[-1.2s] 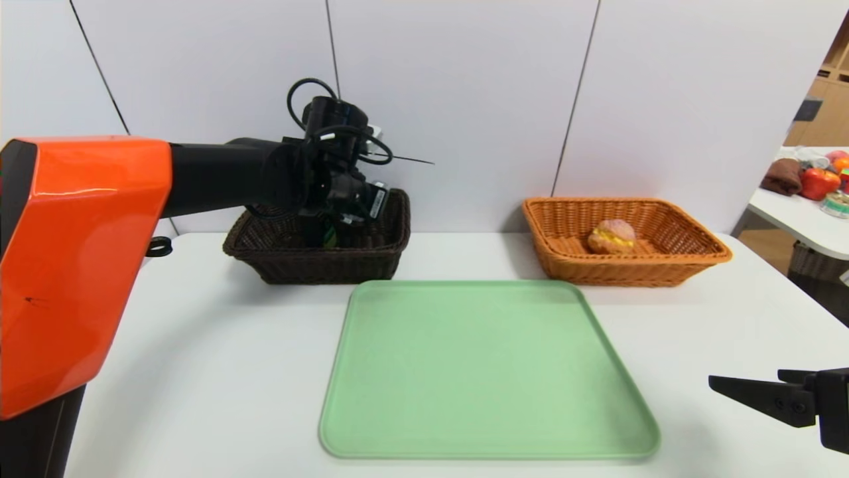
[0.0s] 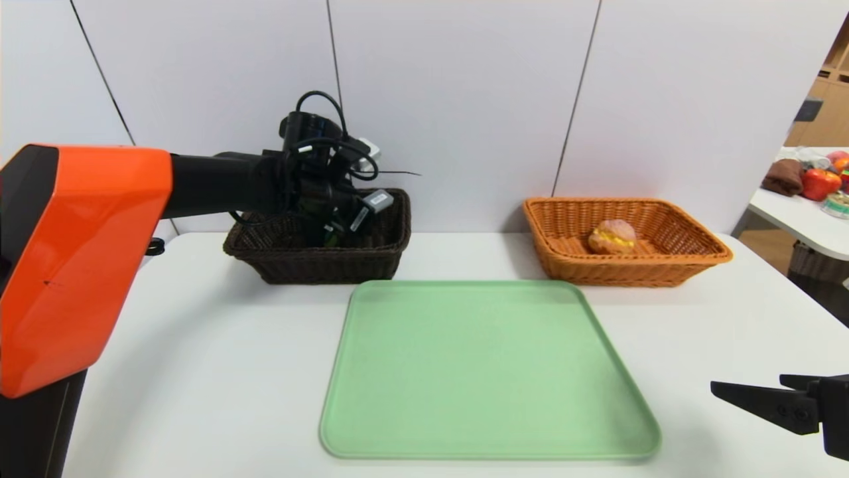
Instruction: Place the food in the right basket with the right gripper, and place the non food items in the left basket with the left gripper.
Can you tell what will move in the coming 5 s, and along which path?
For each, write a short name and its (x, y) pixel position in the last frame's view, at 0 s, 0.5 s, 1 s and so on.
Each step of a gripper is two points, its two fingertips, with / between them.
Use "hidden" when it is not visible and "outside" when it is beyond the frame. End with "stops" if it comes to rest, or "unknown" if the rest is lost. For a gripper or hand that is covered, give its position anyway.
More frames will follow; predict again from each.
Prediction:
small gray device with white label: (374, 203) (375, 215) (373, 243) stops
left gripper: (382, 211)/(365, 198) (383, 220)/(364, 207) (390, 227)/(356, 202) (396, 215)/(358, 195) (363, 236)/(319, 215) (330, 256)/(281, 235) (310, 268)/(257, 247) outside outside outside outside
right gripper: (711, 386)/(779, 378) (711, 386)/(780, 378) (713, 386)/(780, 378) (714, 380)/(783, 373) (718, 367)/(786, 358) (723, 353)/(790, 343) (726, 345)/(792, 333) outside outside outside outside

